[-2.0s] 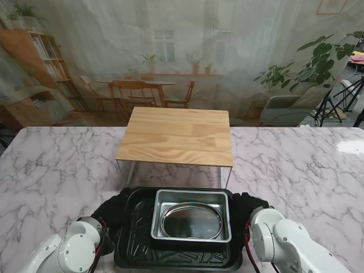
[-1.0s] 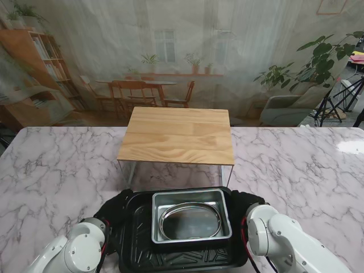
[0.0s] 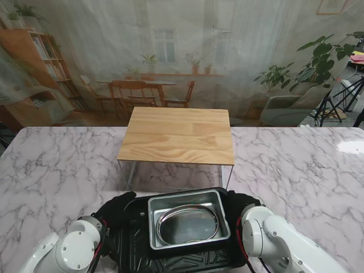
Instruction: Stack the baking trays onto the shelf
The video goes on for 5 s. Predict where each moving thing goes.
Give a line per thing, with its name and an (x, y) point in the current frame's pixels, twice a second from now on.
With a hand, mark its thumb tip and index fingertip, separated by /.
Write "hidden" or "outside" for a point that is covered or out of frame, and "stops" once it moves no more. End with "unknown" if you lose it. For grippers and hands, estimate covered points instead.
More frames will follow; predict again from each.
black baking tray: (180, 232) (179, 233) (177, 230) (173, 229) (173, 229) (173, 229) (173, 229) (173, 229) (176, 230) stops
rectangular steel pan: (188, 220) (187, 221) (184, 217) (181, 216) (181, 216) (181, 216) (182, 216) (182, 216) (184, 218) stops
oval steel dish: (187, 225) (186, 226) (184, 223) (181, 221) (181, 221) (181, 221) (182, 221) (182, 221) (184, 224) stops
left hand: (143, 214)/(135, 194) (139, 211)/(136, 197) (135, 202)/(136, 190) (138, 195)/(133, 180) (131, 200)/(118, 183) (129, 215)/(115, 196) (123, 221)/(118, 201) (121, 220)/(119, 201) (123, 217)/(120, 202) (125, 215)/(120, 202) (124, 210)/(120, 198)

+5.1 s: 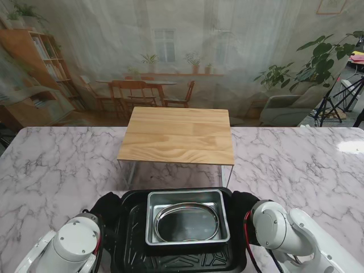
black baking tray: (178, 230) (180, 224) (181, 218) (181, 215) (181, 205) (178, 186) (175, 165) (172, 143) (175, 129) (176, 127) (174, 131)
rectangular steel pan: (187, 217) (188, 210) (190, 202) (191, 200) (189, 190) (187, 172) (185, 162) (182, 152) (183, 136) (184, 133) (183, 132)
oval steel dish: (187, 223) (188, 216) (190, 208) (191, 205) (190, 194) (188, 177) (185, 168) (183, 160) (184, 144) stops
left hand: (124, 209)/(120, 198) (122, 202)/(117, 191) (122, 194)/(116, 183) (123, 189)/(116, 178) (121, 178)/(115, 167) (120, 157)/(113, 146) (120, 135)/(112, 124) (120, 110)/(110, 99) (123, 98)/(114, 86) (126, 101)/(117, 89) (128, 106)/(120, 95)
right hand: (230, 206)/(235, 193) (234, 197)/(239, 184) (237, 188)/(243, 175) (238, 184)/(245, 171) (238, 173)/(245, 160) (238, 155)/(246, 143) (236, 139)/(243, 126) (233, 121)/(239, 108) (231, 106)/(237, 93) (228, 104)/(234, 92) (225, 108)/(231, 97)

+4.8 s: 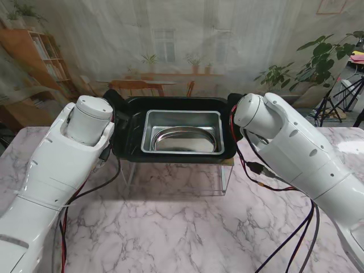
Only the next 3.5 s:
rectangular steel pan: (183, 133) (182, 132) (180, 132) (177, 133) stops
left hand: (127, 105)/(119, 94) (130, 107)/(121, 97) (131, 107)/(131, 98) (130, 93)/(132, 90) (114, 77)/(116, 74) (96, 74)/(101, 67) (100, 112)/(106, 102) (111, 131)/(114, 122)
right hand: (226, 107)/(231, 96) (225, 109)/(231, 99) (219, 110)/(231, 102) (215, 105)/(227, 97) (225, 103)/(231, 91) (236, 109)/(237, 94) (230, 138)/(229, 121) (226, 152)/(224, 137)

